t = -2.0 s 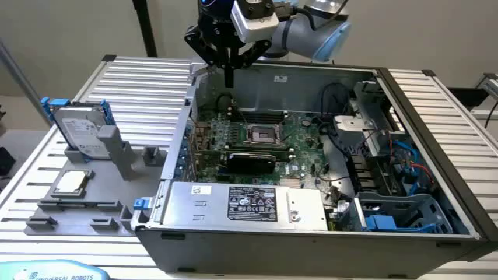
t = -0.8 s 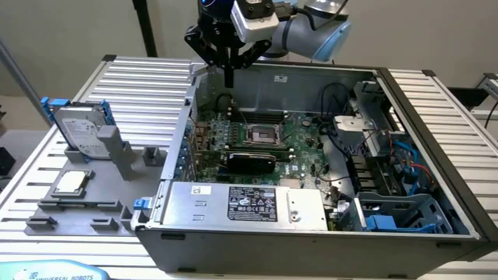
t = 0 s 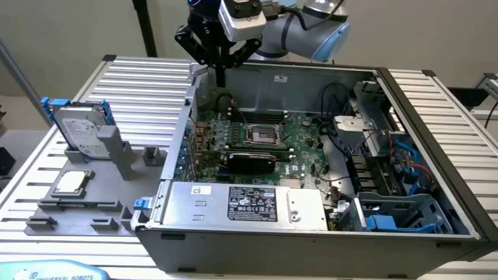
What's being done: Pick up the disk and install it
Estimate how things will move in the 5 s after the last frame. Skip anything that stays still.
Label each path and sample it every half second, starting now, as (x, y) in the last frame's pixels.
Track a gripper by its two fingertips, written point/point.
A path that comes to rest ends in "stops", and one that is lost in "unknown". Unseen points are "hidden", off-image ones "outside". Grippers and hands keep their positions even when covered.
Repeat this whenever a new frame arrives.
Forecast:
gripper: (222, 87)/(222, 87) (209, 85)/(209, 85) (196, 84)/(196, 84) (183, 82)/(183, 82) (170, 81)/(170, 81) (157, 80)/(157, 80) (145, 79)/(144, 79) (132, 78)/(131, 78) (119, 79)/(118, 79) (106, 79)/(105, 79) (93, 79)/(93, 79)

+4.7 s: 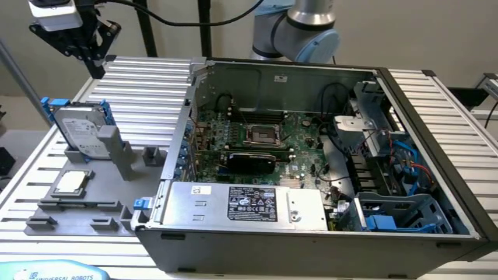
gripper: (100, 79)/(100, 79) (88, 79)/(88, 79) (75, 80)/(75, 80) (63, 81)/(63, 81) (52, 83)/(51, 83) stops

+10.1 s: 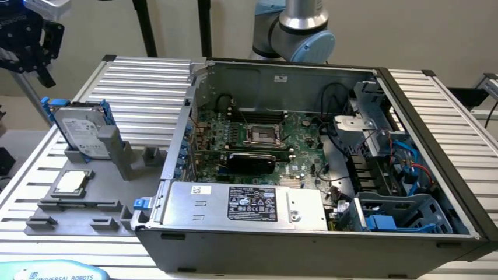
gripper: (49, 87)/(49, 87) (50, 88)/(49, 88) (50, 88)/(49, 88) (50, 88)/(49, 89) (50, 89)/(49, 89) (50, 89)/(50, 89) (51, 91)/(51, 91) (53, 93)/(52, 93) (58, 94)/(58, 94) stops

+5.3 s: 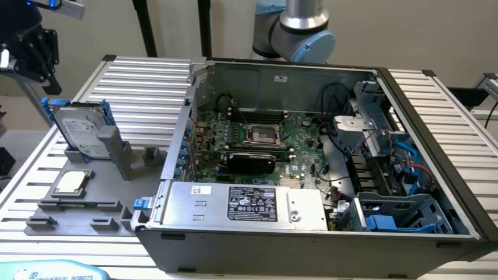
gripper: (55, 95)/(55, 95) (54, 94)/(52, 97) (57, 91)/(49, 101) (59, 91)/(49, 105) (61, 94)/(51, 108) (64, 97)/(53, 110) (66, 101)/(55, 114) (67, 105)/(57, 118) (69, 109)/(59, 122) (72, 112)/(62, 125) (74, 114)/(64, 128)

